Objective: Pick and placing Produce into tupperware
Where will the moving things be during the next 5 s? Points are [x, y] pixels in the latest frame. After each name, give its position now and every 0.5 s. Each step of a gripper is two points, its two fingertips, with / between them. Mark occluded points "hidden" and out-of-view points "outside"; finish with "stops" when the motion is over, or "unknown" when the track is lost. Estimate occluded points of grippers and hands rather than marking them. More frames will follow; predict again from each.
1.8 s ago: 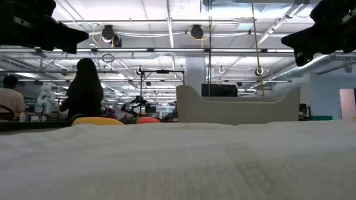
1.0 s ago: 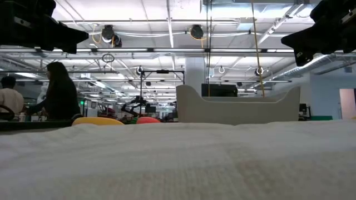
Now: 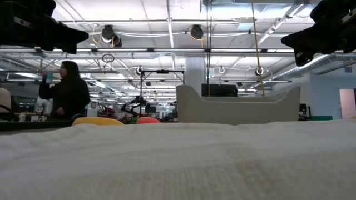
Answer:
robot's left gripper: [88, 36]/[87, 36] [88, 36]/[87, 36] [88, 36]/[87, 36] [88, 36]/[87, 36] [88, 36]/[87, 36] [89, 26]/[88, 25] [91, 26]/[90, 24] [107, 44]/[107, 43] [120, 53]/[119, 52] [129, 70]/[128, 69] [130, 79]/[129, 78]

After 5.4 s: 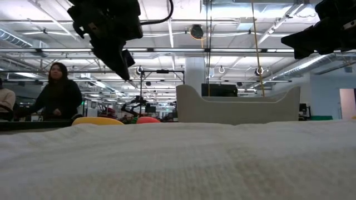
yellow corn cob: [98, 124] [98, 124] [98, 124] [98, 124] [98, 124] [98, 124] [98, 124] [98, 124] [98, 124] [100, 120] [107, 103]
robot's left gripper: [129, 80]/[128, 79] [121, 76]/[119, 75] [115, 89]/[113, 89] [106, 100]/[104, 99] [105, 100]/[99, 96] [114, 104]/[89, 95] [114, 111]/[87, 106] [104, 140]/[74, 141] [106, 141]/[78, 143] [103, 141]/[87, 143] [107, 127]/[94, 127]

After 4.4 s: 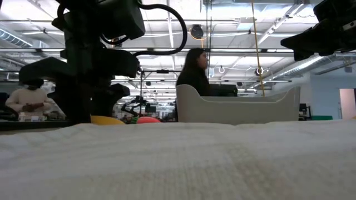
yellow corn cob: [99, 123] [105, 106] [112, 90] [117, 79] [123, 78] [131, 73] [153, 66] [177, 61] [207, 63] [222, 72] [226, 84]
robot's left gripper: [103, 141]/[86, 143] [106, 131]/[93, 132] [111, 103]/[100, 102] [121, 88]/[115, 86] [125, 87]/[120, 85] [134, 81]/[130, 77] [156, 64]/[153, 59] [179, 67]/[176, 62] [215, 63]/[214, 57] [237, 77]/[236, 72] [232, 94]/[231, 90]

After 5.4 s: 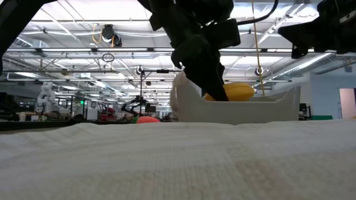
yellow corn cob: [230, 93] hidden hidden [238, 104] [235, 104] [233, 105] [234, 104] [240, 92] hidden hidden hidden
robot's left gripper: [230, 103]/[227, 103] [227, 117]/[224, 119] [225, 121]/[220, 123] [235, 116]/[227, 120] [232, 117]/[228, 120] [230, 117]/[225, 118] [232, 116]/[228, 117] [241, 96]/[240, 95] [241, 106]/[241, 107] [237, 118]/[236, 119] [234, 122]/[233, 124]
robot's right gripper: [280, 39]/[280, 39] [280, 40]/[280, 40] [280, 40]/[280, 40] [280, 40]/[280, 40] [280, 41]/[280, 41] [280, 41]/[280, 41] [280, 43]/[280, 43] [280, 43]/[280, 43] [279, 46]/[279, 46] stops

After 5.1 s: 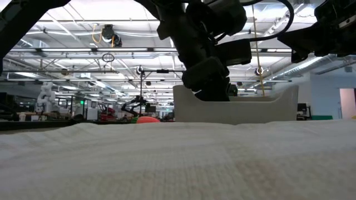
robot's left gripper: [234, 122]/[233, 124] [239, 120]/[238, 122] [239, 105]/[238, 107] [228, 71]/[227, 71] [198, 55]/[198, 55] [177, 3]/[177, 3] [159, 13]/[159, 13] [154, 29]/[154, 29] [135, 38]/[135, 38] [116, 37]/[116, 37] [113, 49]/[113, 49]

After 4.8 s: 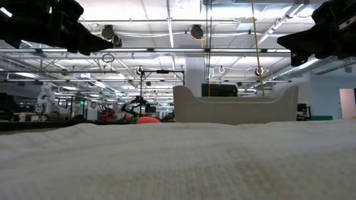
robot's right gripper: [279, 51]/[279, 51] [280, 40]/[280, 40] [277, 35]/[277, 35] [282, 31]/[282, 31] [306, 50]/[306, 50] [341, 70]/[341, 70] outside [353, 73]/[349, 79] outside/[353, 89] outside/[354, 98] outside

